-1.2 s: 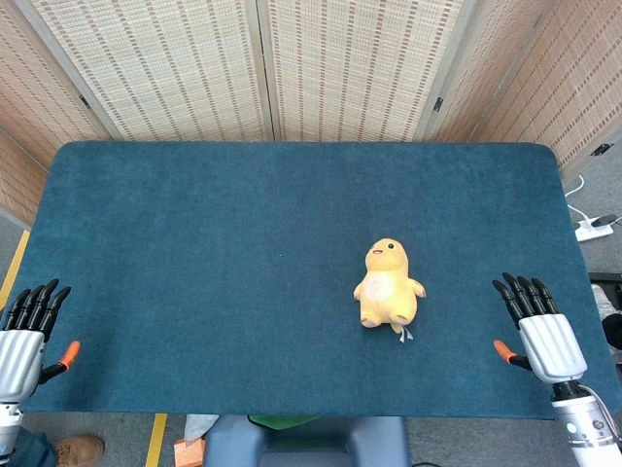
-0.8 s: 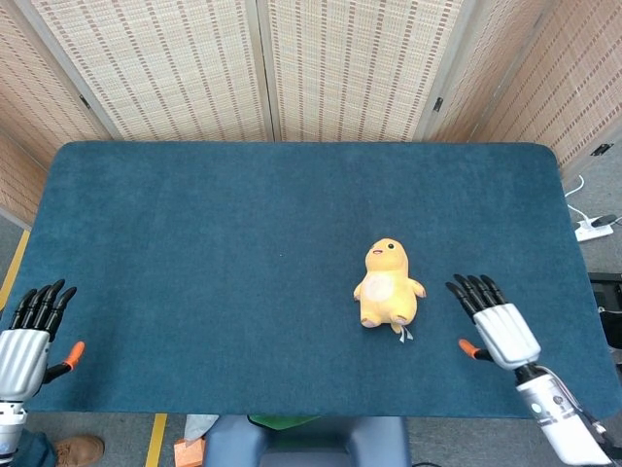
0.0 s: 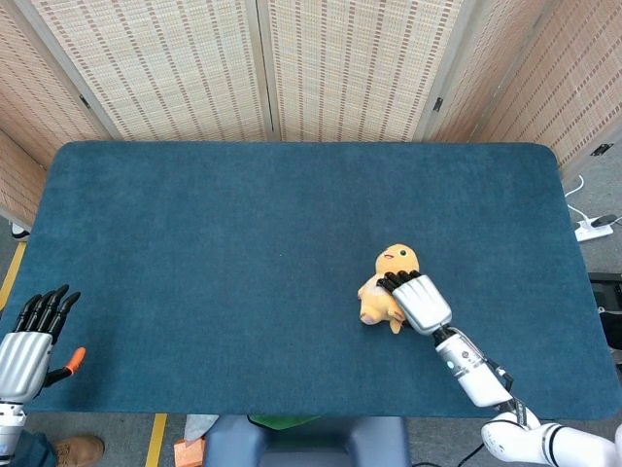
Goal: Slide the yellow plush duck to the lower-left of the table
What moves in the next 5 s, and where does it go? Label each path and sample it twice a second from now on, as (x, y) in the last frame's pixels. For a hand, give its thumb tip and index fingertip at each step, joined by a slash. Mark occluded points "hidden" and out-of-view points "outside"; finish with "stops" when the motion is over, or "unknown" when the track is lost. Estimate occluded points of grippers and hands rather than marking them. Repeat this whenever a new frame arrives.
yellow plush duck: (391, 289) (294, 324) (258, 346) (262, 346) (262, 346) (262, 347) (259, 345) (223, 334) (139, 329) (143, 336) (142, 340)
left robot hand: (83, 349)/(80, 293) (79, 351)/(75, 294) (67, 354)/(59, 297) (97, 363)/(97, 307) (189, 385)/(213, 332) (246, 386)/(282, 339) (258, 380)/(290, 338) (228, 364)/(248, 331) (148, 358)/(162, 322) (150, 363)/(166, 319) (105, 375)/(99, 313)
right robot hand: (397, 317)/(377, 283) (314, 354)/(281, 328) (281, 370)/(248, 343) (345, 369)/(309, 323) (469, 365)/(461, 301) (491, 363)/(490, 297) (485, 362)/(480, 296) (482, 364)/(477, 298) (476, 367)/(470, 302) (475, 368)/(468, 303) (487, 364)/(485, 298)

